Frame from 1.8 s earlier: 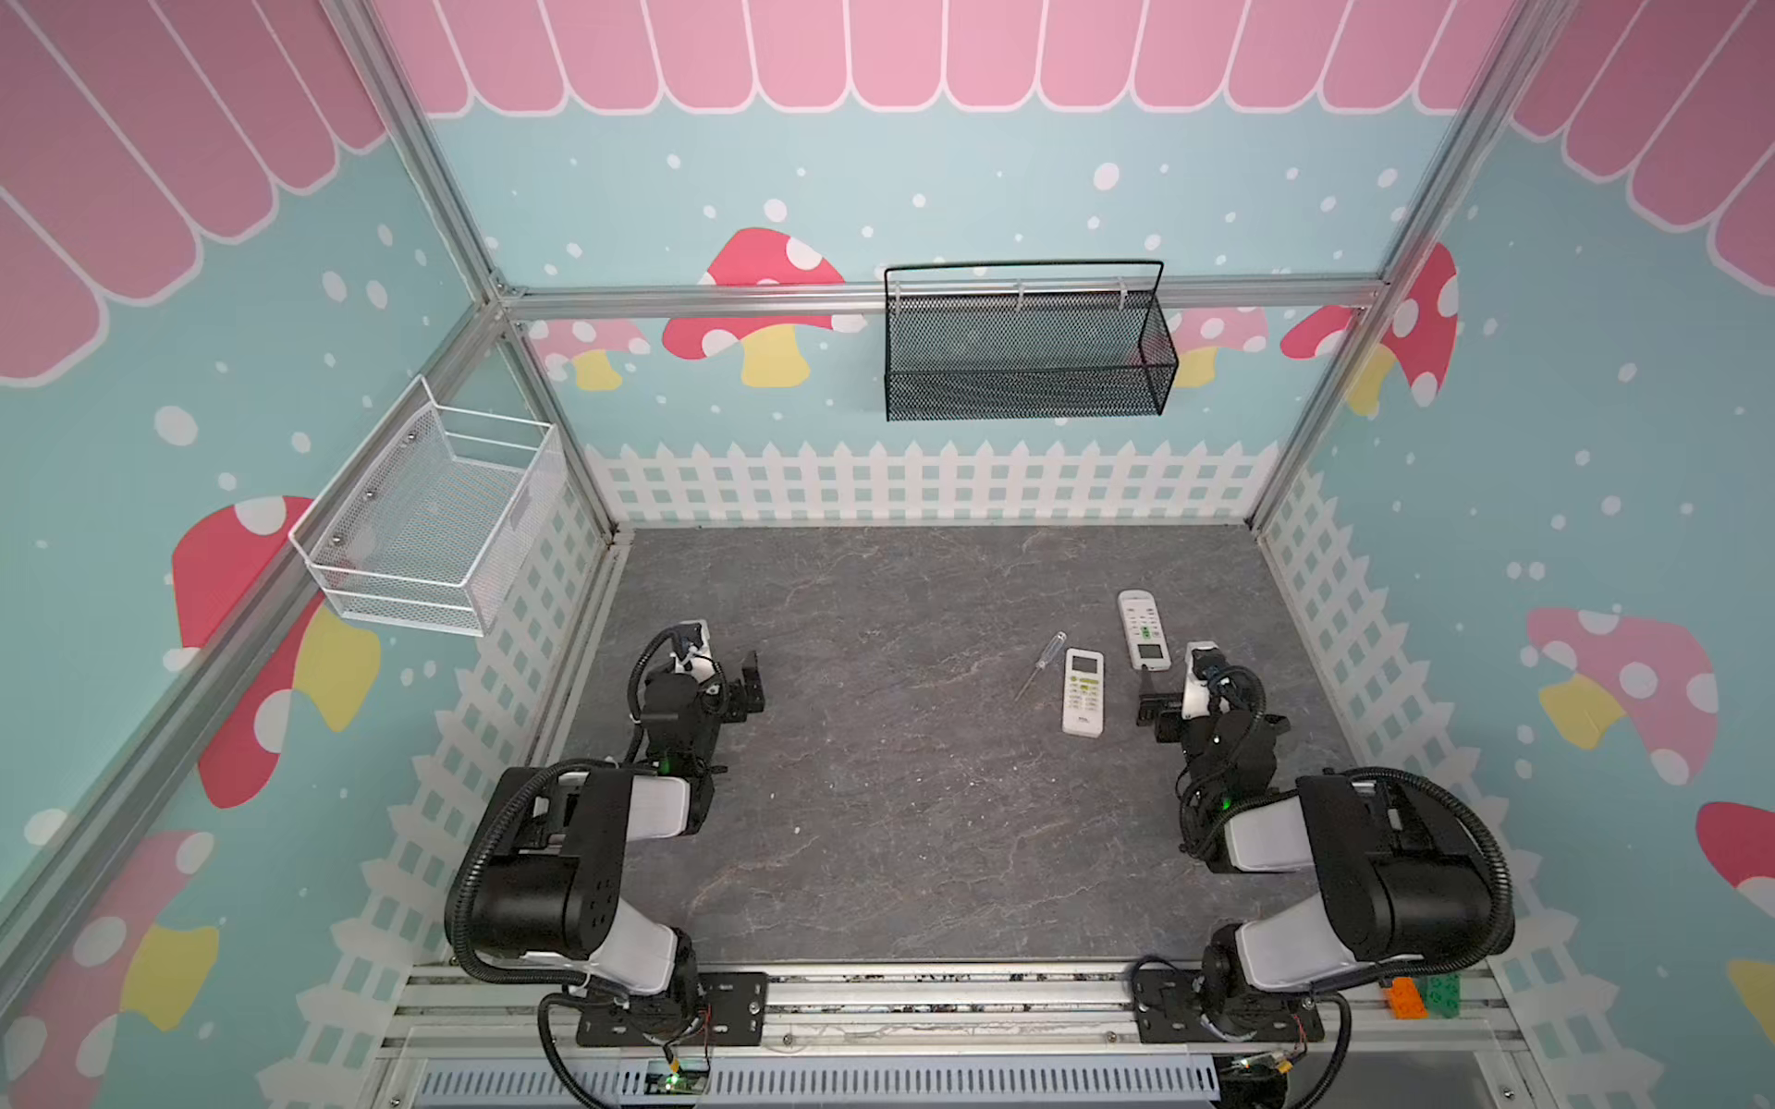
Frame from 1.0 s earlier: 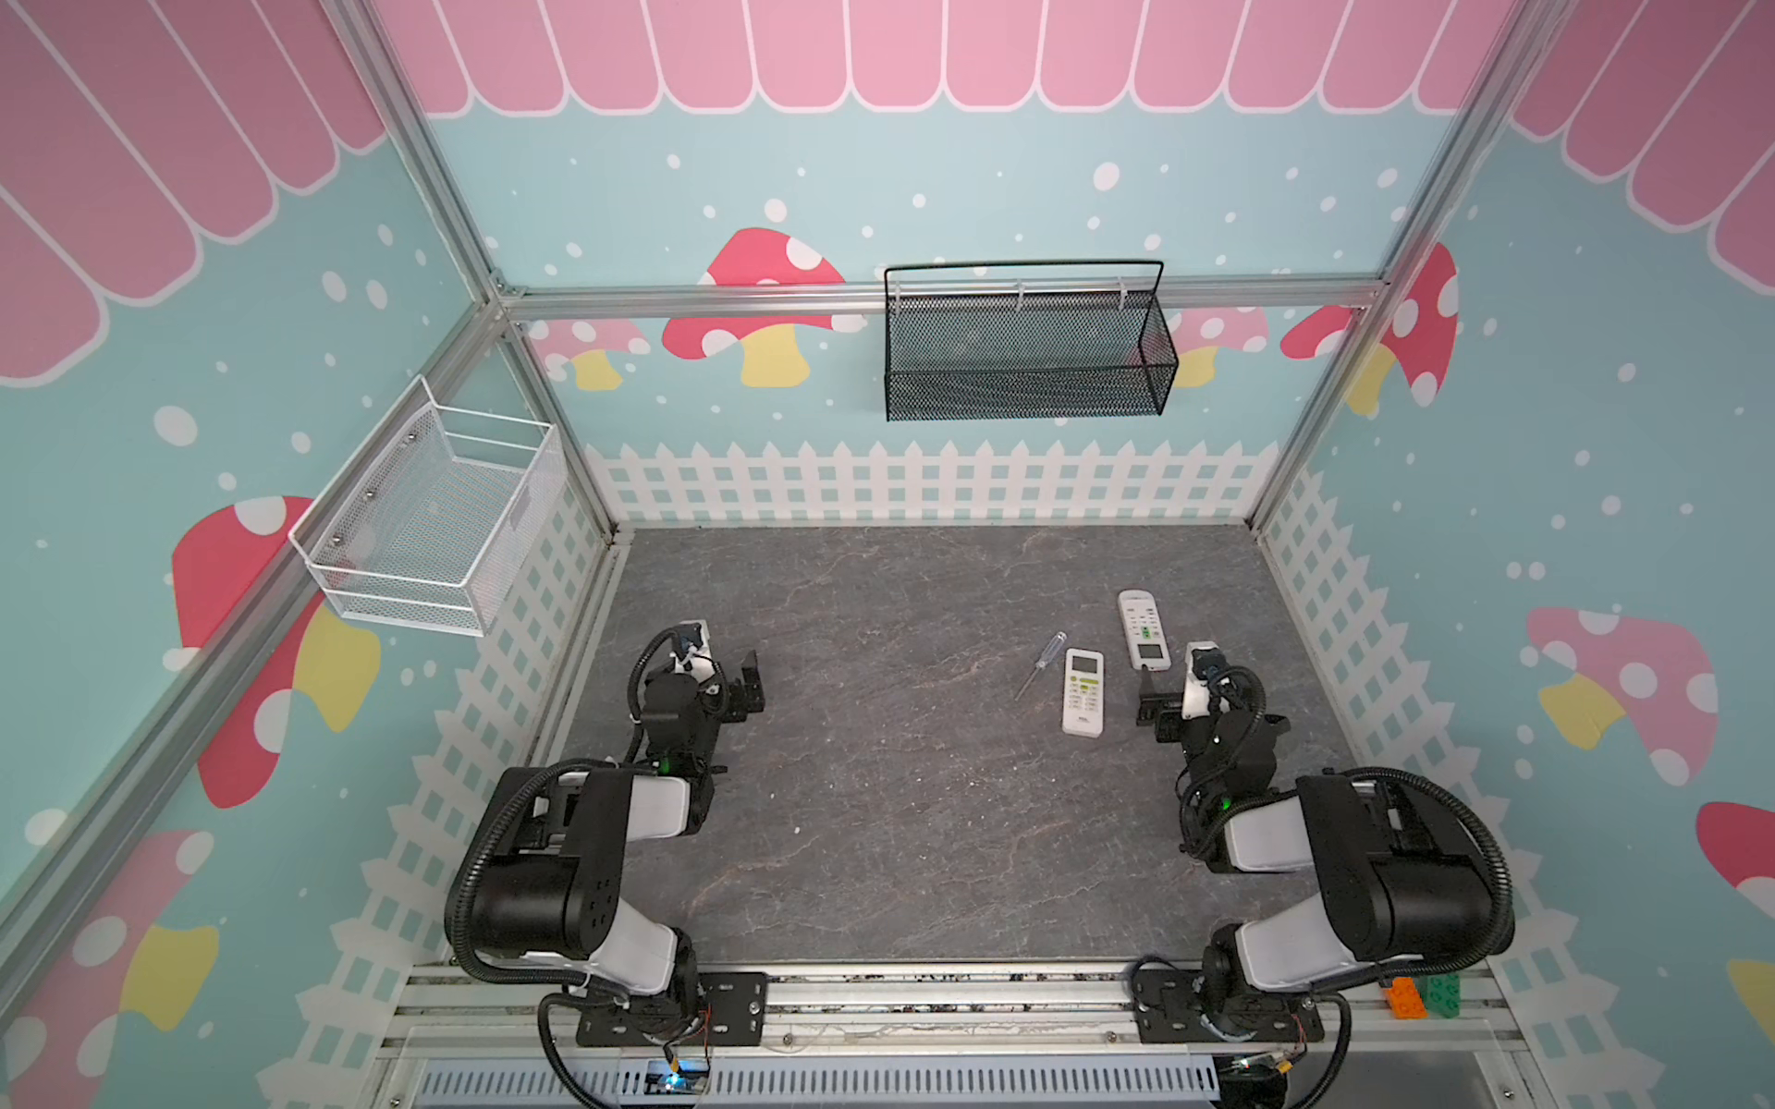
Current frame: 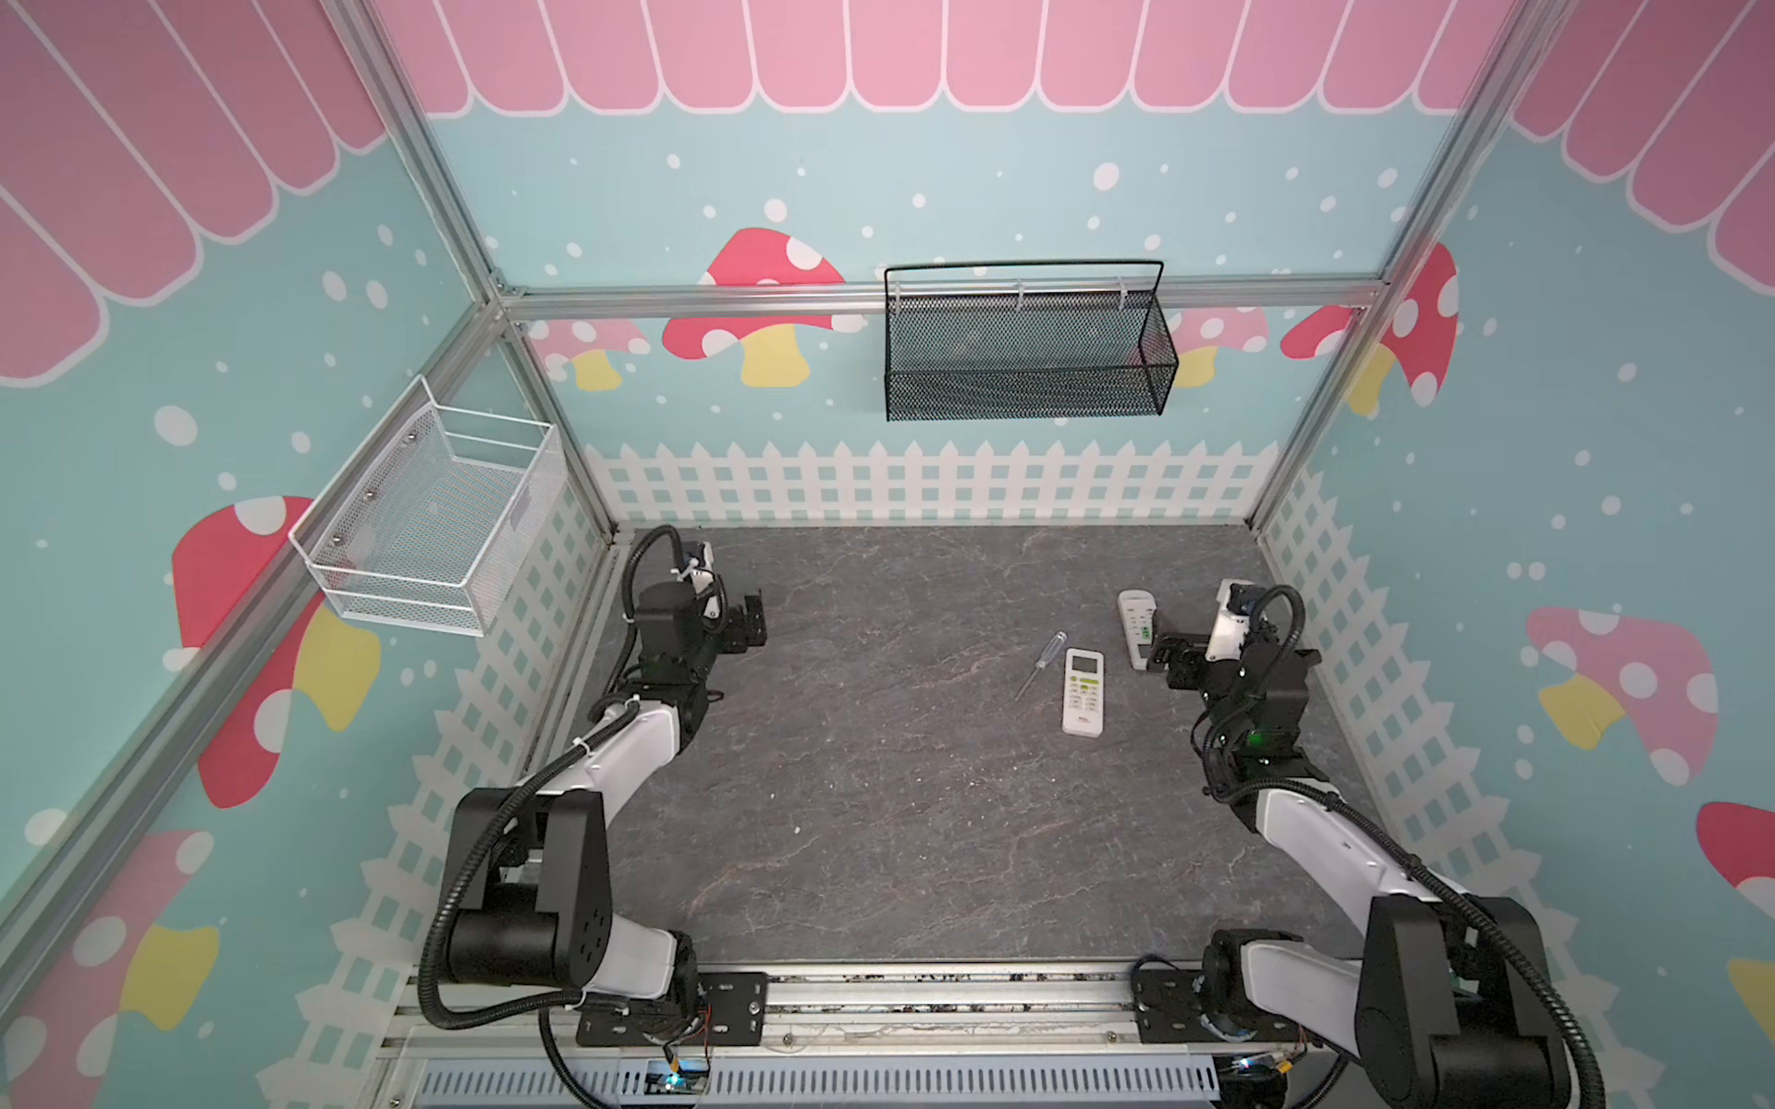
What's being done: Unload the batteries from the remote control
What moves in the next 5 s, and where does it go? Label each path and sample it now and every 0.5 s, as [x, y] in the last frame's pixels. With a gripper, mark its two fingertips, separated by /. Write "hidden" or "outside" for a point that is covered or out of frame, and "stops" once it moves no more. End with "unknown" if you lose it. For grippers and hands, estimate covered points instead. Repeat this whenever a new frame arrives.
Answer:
white remote control with yellow-green buttons: [1084, 690] [1084, 690] [1084, 690] [1084, 690] [1076, 675] [1021, 627] [962, 629] [948, 645] [938, 660] [934, 674] [923, 682]
robot's left gripper: [689, 594]/[757, 593] [730, 628]/[793, 626] [752, 630]/[814, 631] [755, 628]/[817, 631] [763, 564]/[826, 580] [844, 486]/[880, 559] [900, 545]/[874, 622] [911, 595]/[879, 651] [916, 624]/[896, 658] [911, 654]/[906, 662] [893, 661]/[888, 669]
robot's right gripper: [1157, 614]/[1229, 619] [1077, 683]/[1139, 697] [1047, 698]/[1109, 707] [1059, 708]/[1106, 714] [1067, 711]/[1106, 712] [1021, 661]/[1050, 637] [979, 668]/[989, 630] [968, 684]/[969, 648] [959, 694]/[957, 660] [955, 704]/[953, 668] [996, 698]/[1007, 637]

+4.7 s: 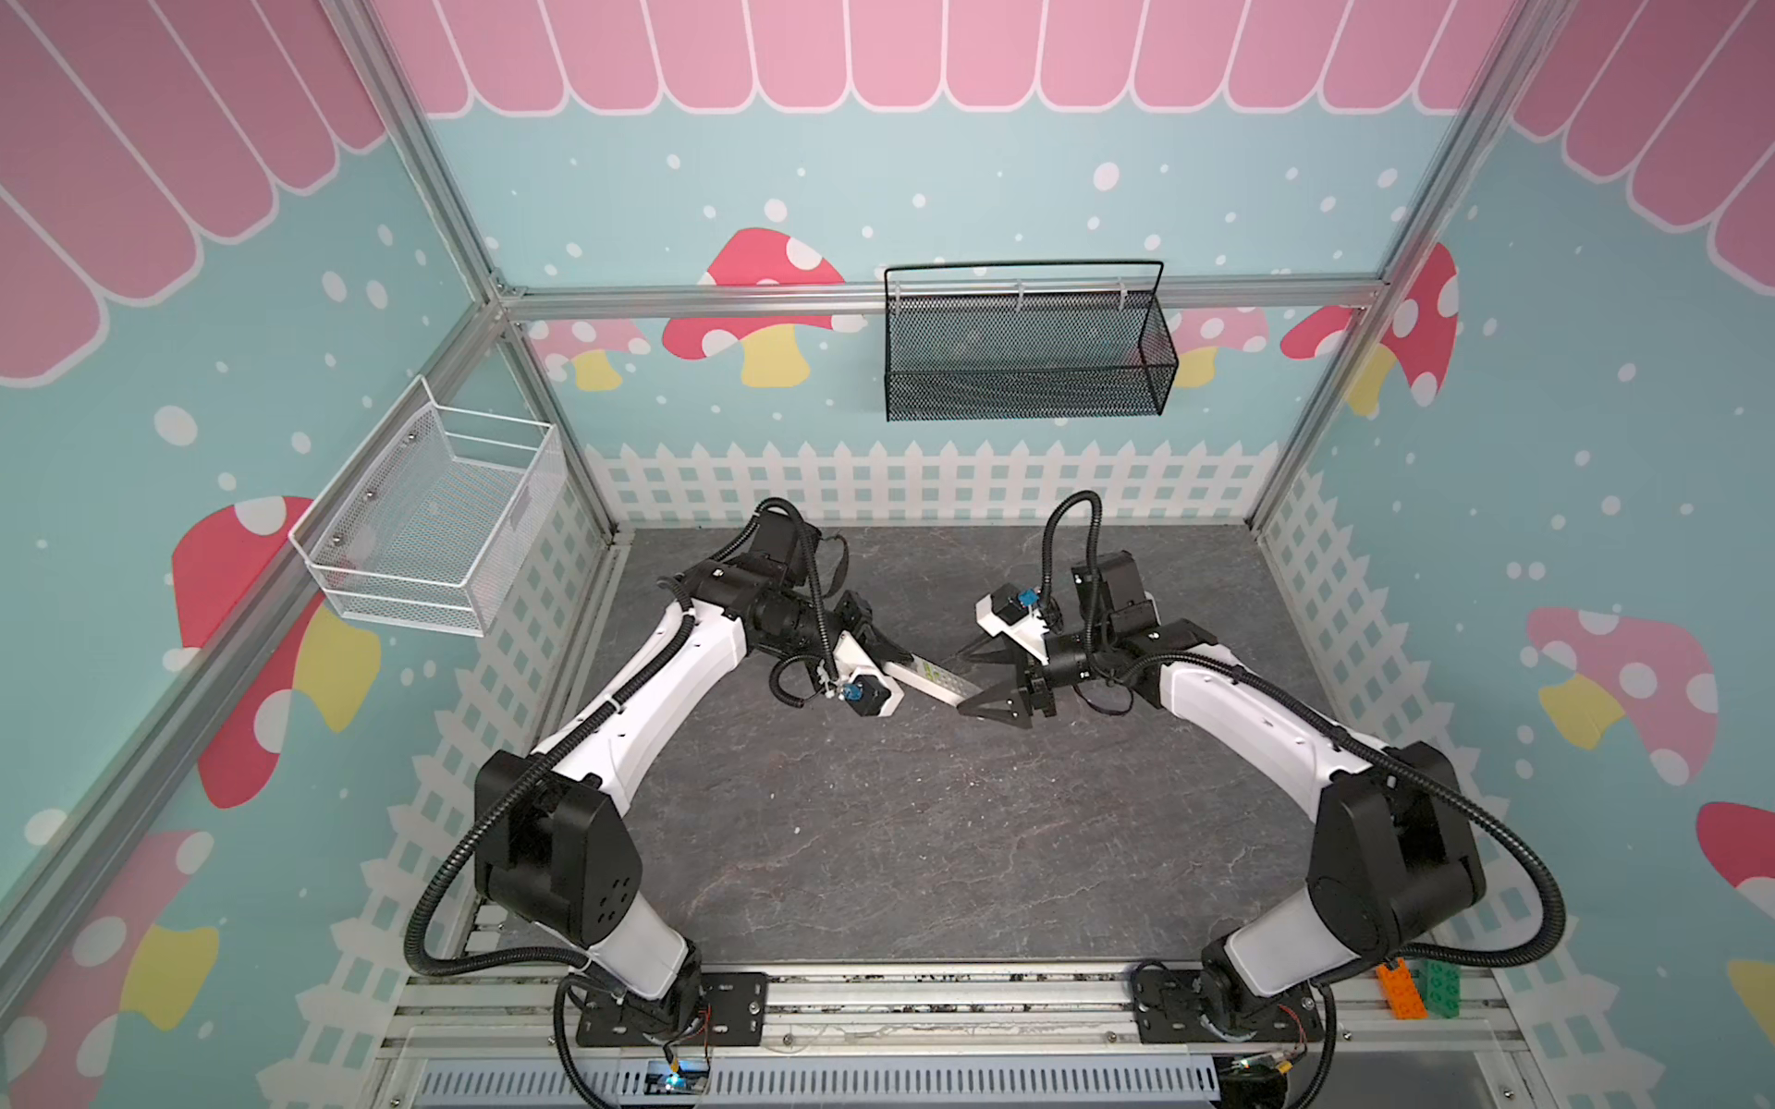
robot's left gripper: [908, 662]/[902, 670] [878, 643]/[876, 653] [872, 693]/[877, 696] [874, 681]/[879, 682] [877, 682]/[882, 683] [877, 682]/[882, 683] [873, 686]/[878, 687] [882, 690]/[887, 691] stops
robot's right gripper: [960, 708]/[959, 658] [1000, 689]/[1023, 635] [980, 686]/[1010, 654] [946, 697]/[969, 681] [927, 672]/[943, 661] [927, 674]/[937, 667] [932, 672]/[936, 669] [916, 686]/[927, 675] [931, 681]/[934, 675] stops

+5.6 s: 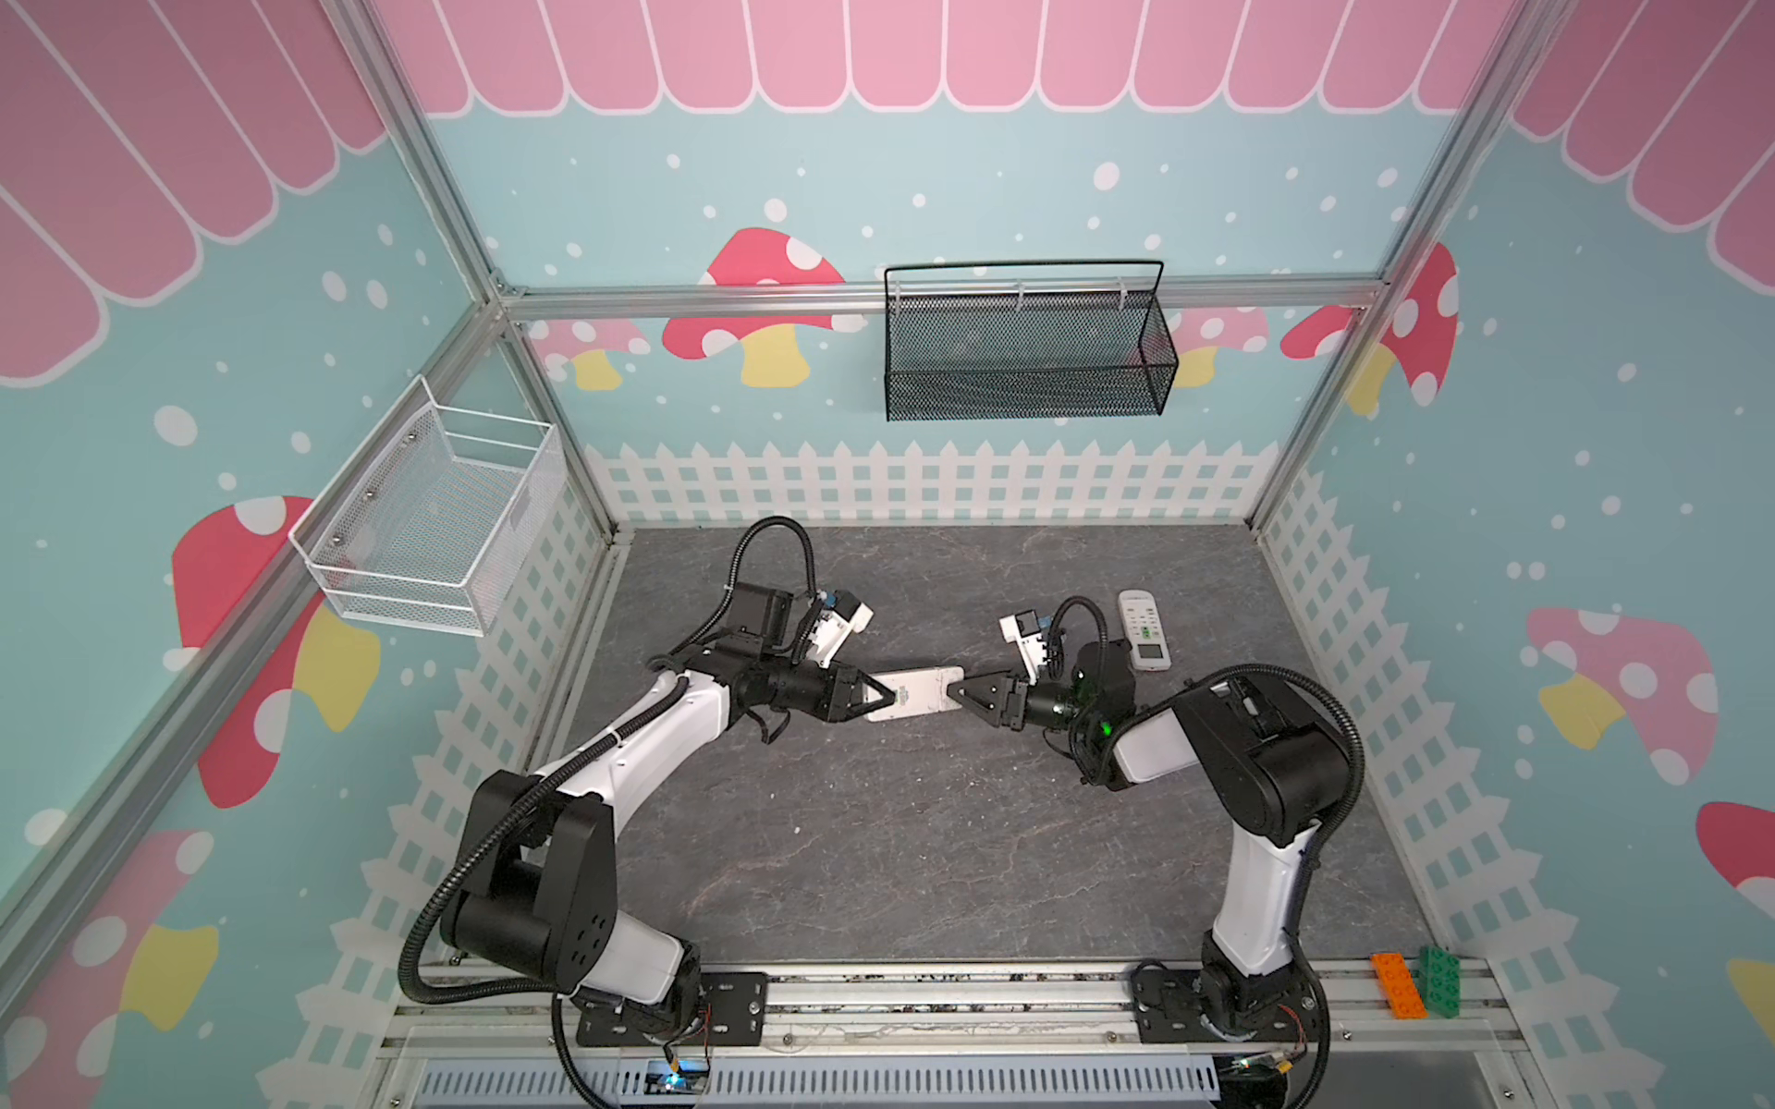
white remote control with yellow-green buttons: [915, 693] [913, 693] [911, 693] [906, 693] [904, 693] [903, 693] [897, 693] [893, 695] [904, 704] [929, 735] [931, 742]
small white battery cover: [949, 688] [946, 688] [944, 688] [938, 688] [936, 688] [937, 688] [930, 684] [907, 658] [893, 646] stops
robot's left gripper: [886, 697]/[891, 699] [885, 698]/[891, 699] [884, 698]/[889, 699] [879, 696]/[884, 697] [878, 693]/[884, 695] [880, 695]/[886, 696] [877, 697]/[883, 698] [868, 692]/[874, 693] [885, 709]/[891, 709] [909, 738]/[915, 737] [896, 748]/[914, 745]
robot's right gripper: [949, 687]/[956, 683] [949, 685]/[959, 681] [945, 689]/[953, 686] [964, 693]/[976, 691] [942, 674]/[974, 668] [930, 681]/[962, 674] [929, 686]/[959, 679] [962, 685]/[992, 684] [996, 672]/[1032, 672] [1044, 684]/[1088, 685] [1045, 675]/[1090, 678]

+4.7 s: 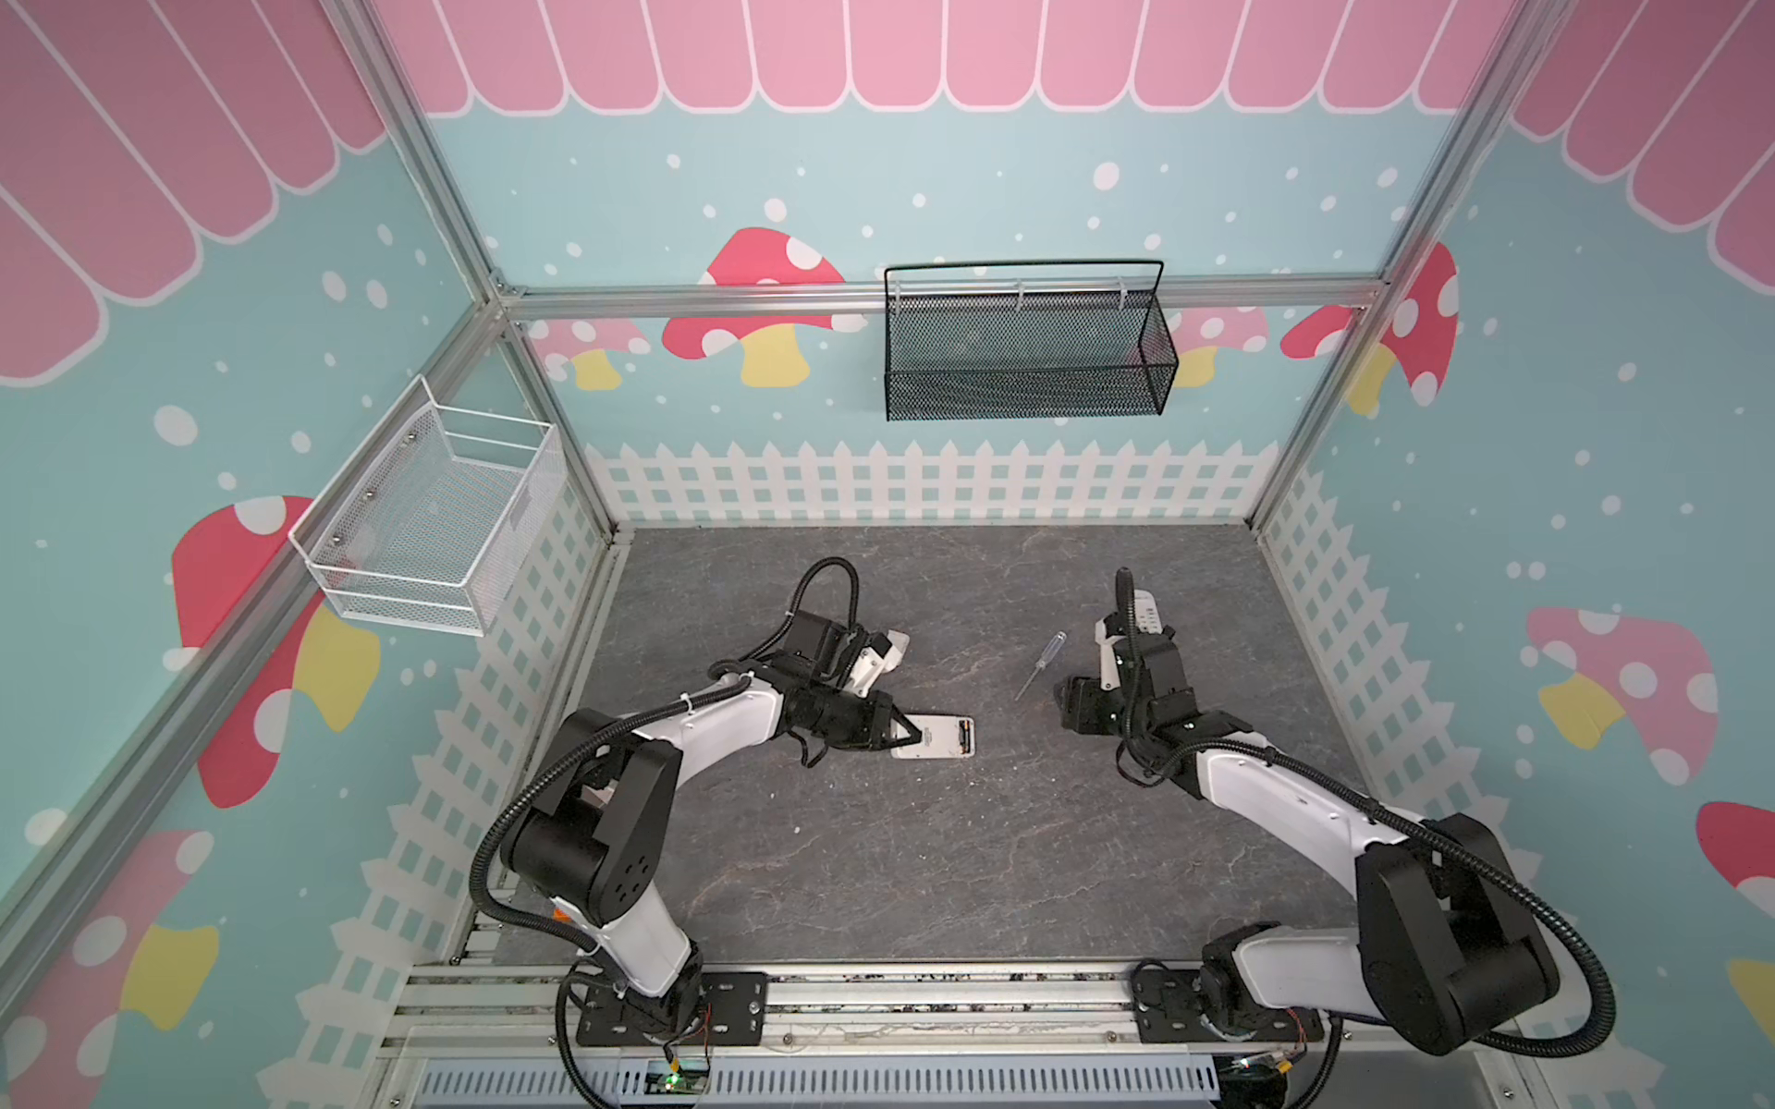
small clear-handled screwdriver: [1046, 660] hidden hidden hidden hidden [1084, 613] [1104, 599] [1115, 594] [1115, 602] [1048, 629] [1021, 692]
robot's left gripper: [911, 739]/[916, 739] [872, 736]/[902, 731] [830, 691]/[878, 689] [816, 675]/[864, 673] [823, 640]/[872, 640] [918, 592]/[957, 596] [1044, 615]/[1068, 608] [1082, 631]/[1098, 625] [1087, 639]/[1088, 639] [991, 636]/[992, 637] [965, 718]/[965, 719]
robot's right gripper: [1056, 690]/[1102, 692] [1036, 660]/[1080, 665] [1034, 648]/[1072, 656] [1037, 647]/[1058, 651] [1043, 647]/[1054, 650] [1086, 592]/[1092, 599] [1116, 576]/[1117, 583] [1128, 578]/[1128, 585] [1149, 579]/[1151, 600] [1148, 594]/[1197, 615] [1072, 635]/[1103, 619]

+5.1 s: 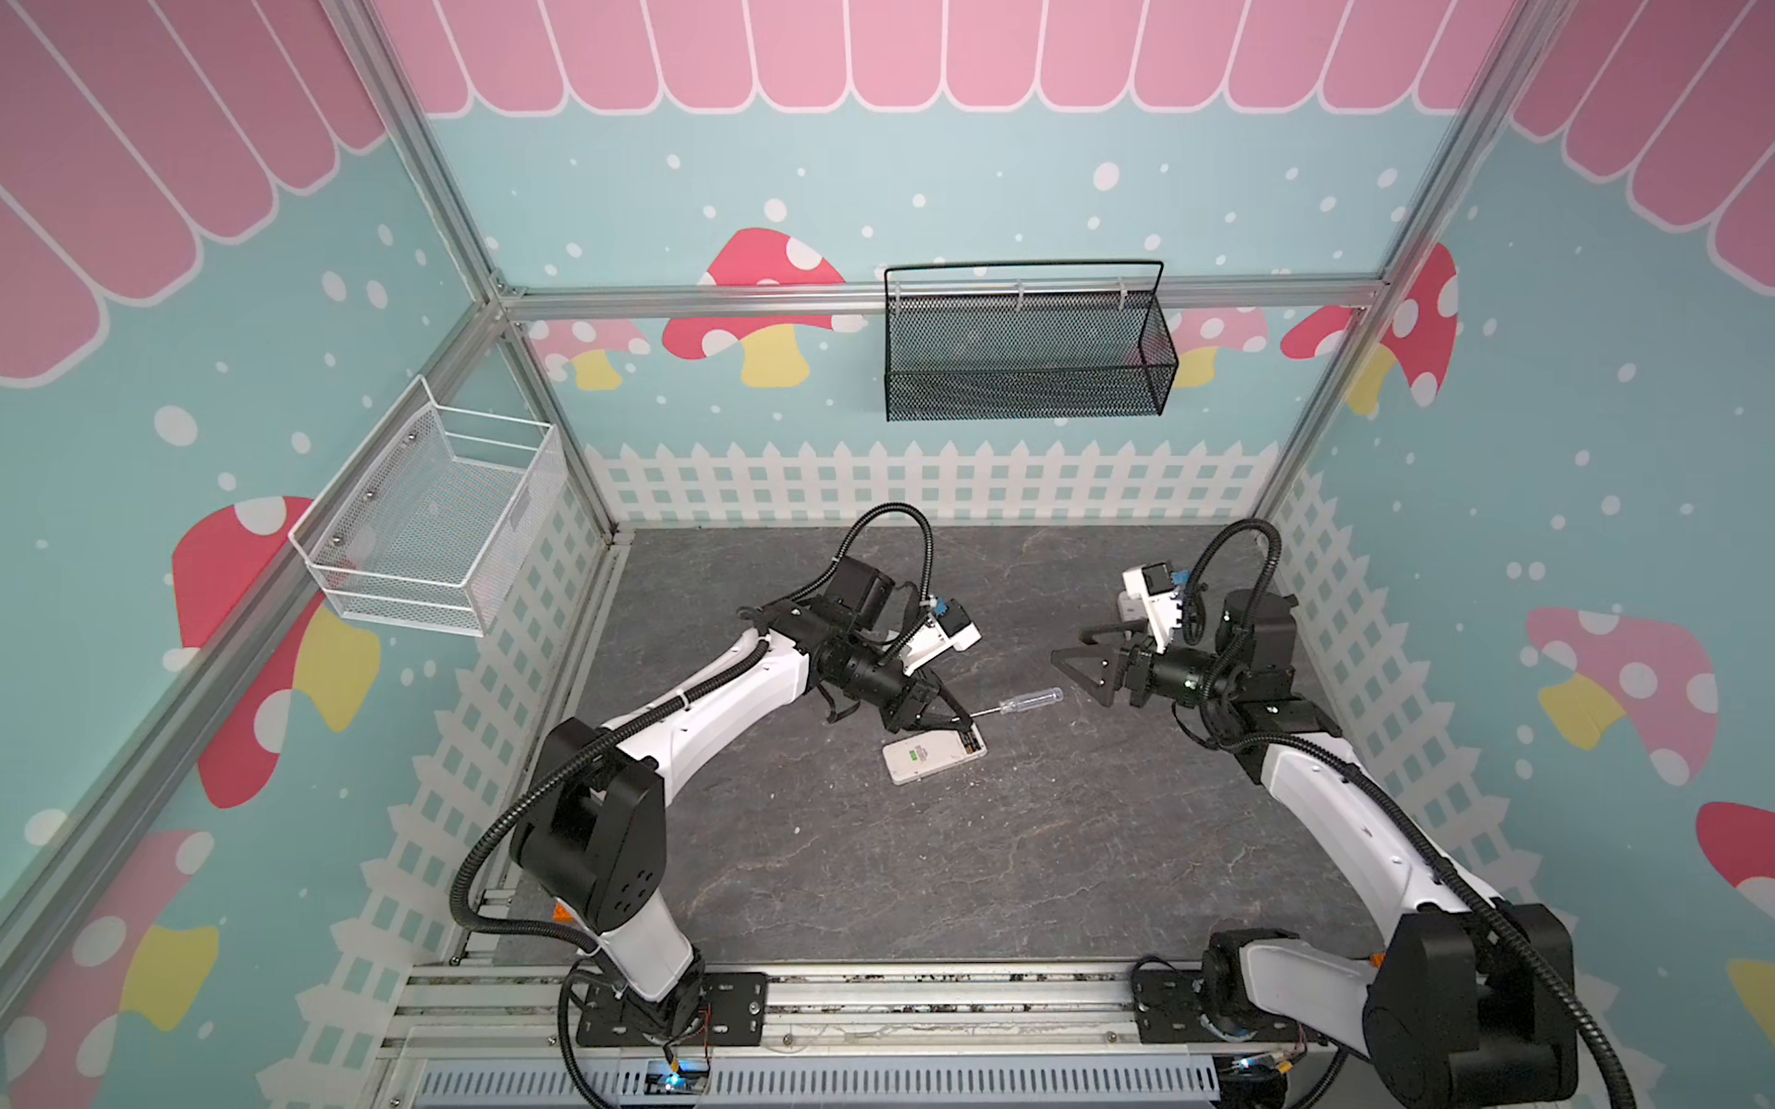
small clear-handled screwdriver: [1015, 704] [1029, 718] [1026, 721] [1023, 719] [1063, 699] [1078, 718] [1070, 744] [1055, 762] [1037, 757] stops
robot's left gripper: [967, 723]/[968, 724] [985, 735]/[986, 735] [984, 734]/[984, 735] [973, 723]/[978, 741] [915, 719]/[943, 776] [907, 720]/[936, 777] [922, 714]/[945, 769] [920, 744]/[931, 787] [907, 743]/[912, 790] [918, 741]/[917, 788] [923, 748]/[919, 782]
robot's right gripper: [1054, 654]/[1080, 634] [1018, 713]/[1027, 679] [1012, 733]/[1014, 704] [1010, 724]/[1011, 718] [1055, 700]/[1063, 693] [1074, 722]/[1083, 714] [1057, 752]/[1064, 741] [1052, 769]/[1057, 758] [1038, 773]/[1042, 761] [1030, 773]/[1033, 761] [1015, 762]/[1017, 750]

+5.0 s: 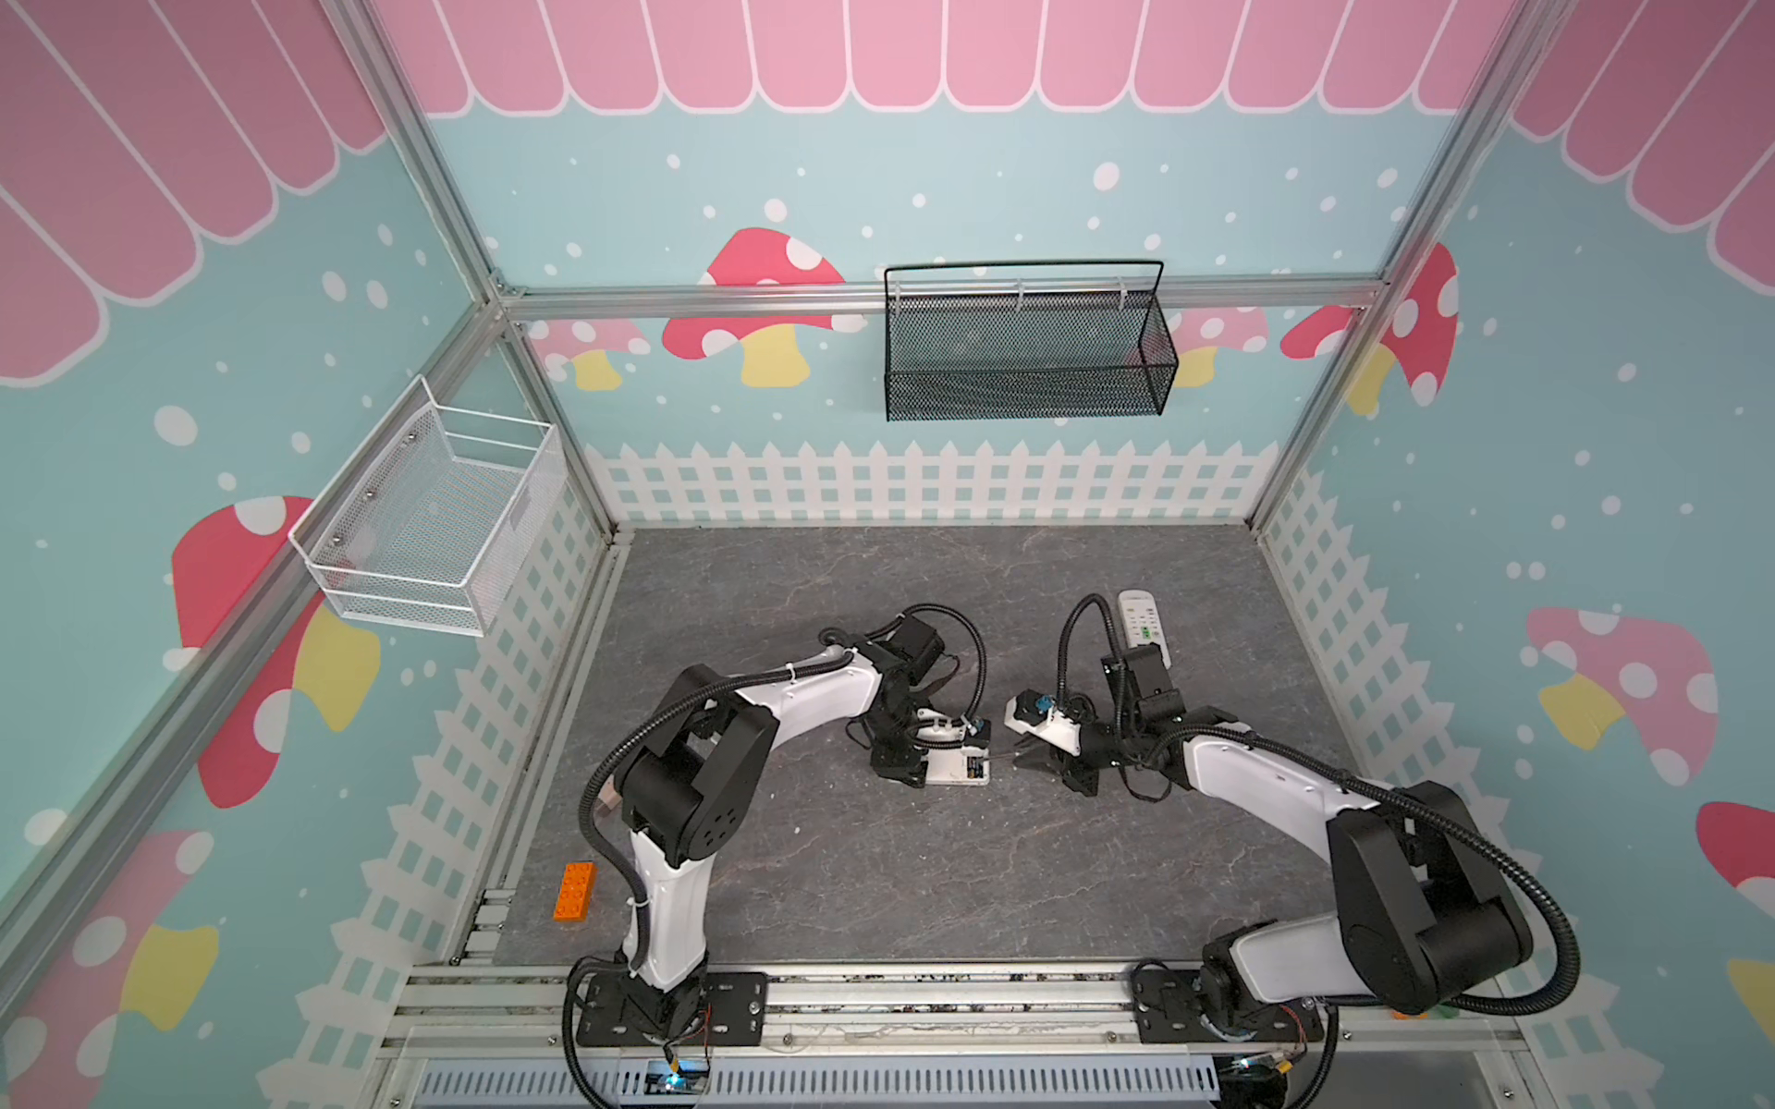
white remote control with yellow-green buttons: [940, 765] [940, 765] [940, 765] [940, 765] [940, 765] [940, 765] [940, 765] [940, 763] [940, 755] [943, 745] [943, 718]
robot's left gripper: [923, 748]/[919, 782] [924, 749]/[919, 782] [924, 749]/[919, 782] [924, 749]/[919, 781] [924, 748]/[919, 781] [924, 749]/[919, 782] [923, 748]/[919, 781] [923, 748]/[919, 781] [924, 738]/[922, 772] [926, 729]/[924, 763] [927, 692]/[927, 726]

